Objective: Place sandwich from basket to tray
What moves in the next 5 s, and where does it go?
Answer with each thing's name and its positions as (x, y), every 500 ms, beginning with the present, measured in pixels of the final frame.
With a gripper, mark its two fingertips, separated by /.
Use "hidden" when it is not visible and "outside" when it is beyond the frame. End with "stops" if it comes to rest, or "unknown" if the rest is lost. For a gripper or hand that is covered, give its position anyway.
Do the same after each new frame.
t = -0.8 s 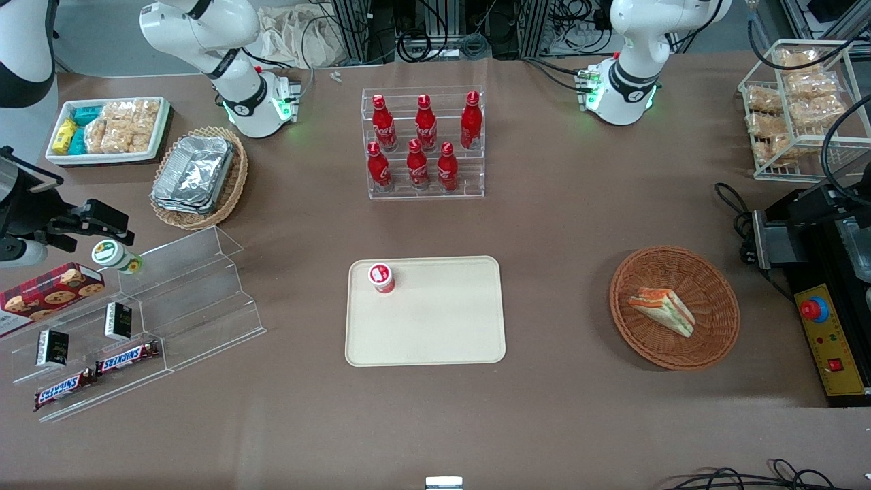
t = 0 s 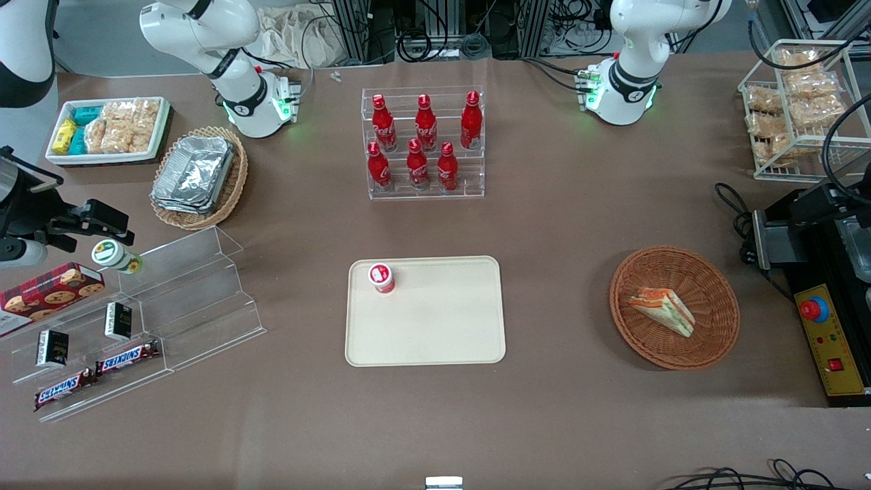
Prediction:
wrapped triangular sandwich: (663, 309) (663, 309) (663, 309) (663, 309) (663, 309) (663, 309) (663, 309) (663, 309) (663, 309) (662, 305) (654, 277)
gripper: (790, 231)/(852, 226) (788, 231)/(849, 226) (783, 232)/(843, 227) (771, 232)/(829, 227) (717, 270)/(766, 264) (684, 292)/(721, 274) (671, 312)/(697, 285) (665, 325)/(682, 293) (664, 326)/(679, 297) (669, 317)/(675, 306) (684, 279)/(689, 271)

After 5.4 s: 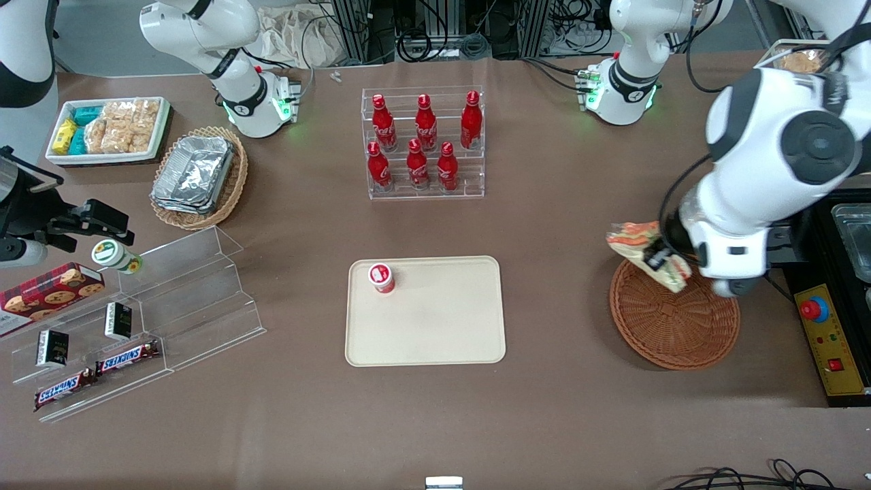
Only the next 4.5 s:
wrapped triangular sandwich: (648, 253) (577, 258) (516, 261) hidden hidden hidden (480, 286) stops
gripper: (648, 259)/(653, 253) (570, 250)/(577, 246) (505, 260)/(512, 258) (480, 281)/(487, 280) (475, 283)/(483, 282) (474, 282)/(507, 281) (552, 257)/(598, 255) (642, 221)/(697, 218) (688, 212)/(746, 204) (719, 206)/(780, 200)

